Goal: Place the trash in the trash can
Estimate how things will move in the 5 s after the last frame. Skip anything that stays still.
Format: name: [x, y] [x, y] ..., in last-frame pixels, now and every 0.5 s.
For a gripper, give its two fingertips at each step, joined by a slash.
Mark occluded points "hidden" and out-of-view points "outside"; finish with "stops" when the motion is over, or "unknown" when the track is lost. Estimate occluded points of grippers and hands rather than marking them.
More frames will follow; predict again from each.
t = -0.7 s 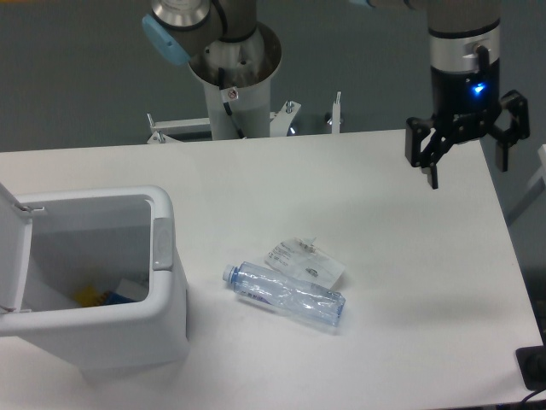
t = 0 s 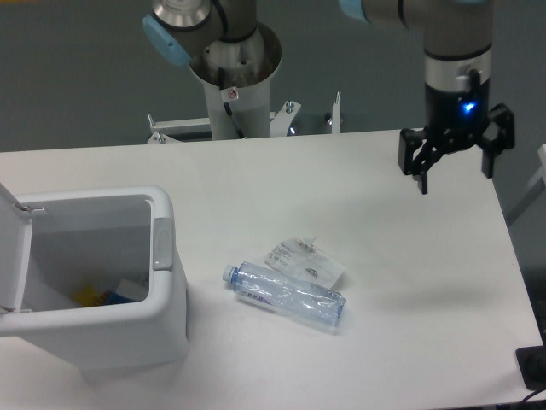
white paper wrapper: [305, 263] [305, 263] [305, 264] [305, 264] [305, 263] [321, 253] [335, 238] [272, 245] [163, 254] [87, 267] [119, 286]
gripper: [484, 174]/[425, 189] [431, 204]/[377, 214] [356, 232]/[309, 240] [334, 248]/[291, 256] [312, 254]/[299, 257] [314, 250]/[313, 251] [359, 224]/[355, 225] [278, 232]/[270, 232] [141, 242]/[132, 240] [119, 242]/[49, 224] [162, 226]/[88, 215]

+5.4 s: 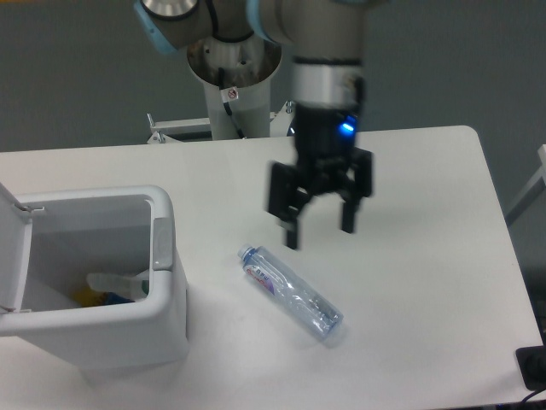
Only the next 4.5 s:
clear plastic bottle: [293, 293] [293, 293] [293, 292] [295, 287] [299, 280] [303, 278] [314, 281] [242, 265] [110, 260] [108, 268]
gripper: [340, 222]/[287, 235] [370, 254]/[332, 277] [346, 294]/[308, 317] [343, 303]/[306, 326] [340, 309]/[315, 326] [340, 310]/[318, 324] [383, 324]/[356, 341] [330, 277]/[284, 282] [104, 313]/[47, 307] [153, 294]/[63, 285]

